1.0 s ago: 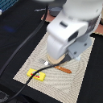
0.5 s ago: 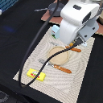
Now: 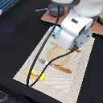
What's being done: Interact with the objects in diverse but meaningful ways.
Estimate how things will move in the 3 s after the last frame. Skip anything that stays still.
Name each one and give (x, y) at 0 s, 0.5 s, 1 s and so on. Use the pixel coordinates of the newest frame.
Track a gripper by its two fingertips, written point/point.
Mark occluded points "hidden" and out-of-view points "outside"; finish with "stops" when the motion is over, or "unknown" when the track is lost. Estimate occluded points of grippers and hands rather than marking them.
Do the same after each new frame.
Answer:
gripper: (72, 42)/(76, 39) (67, 50)/(71, 47) (65, 52)/(68, 49) (64, 50)/(68, 47) (62, 51)/(65, 48) (60, 52)/(63, 49) (62, 52)/(69, 44)

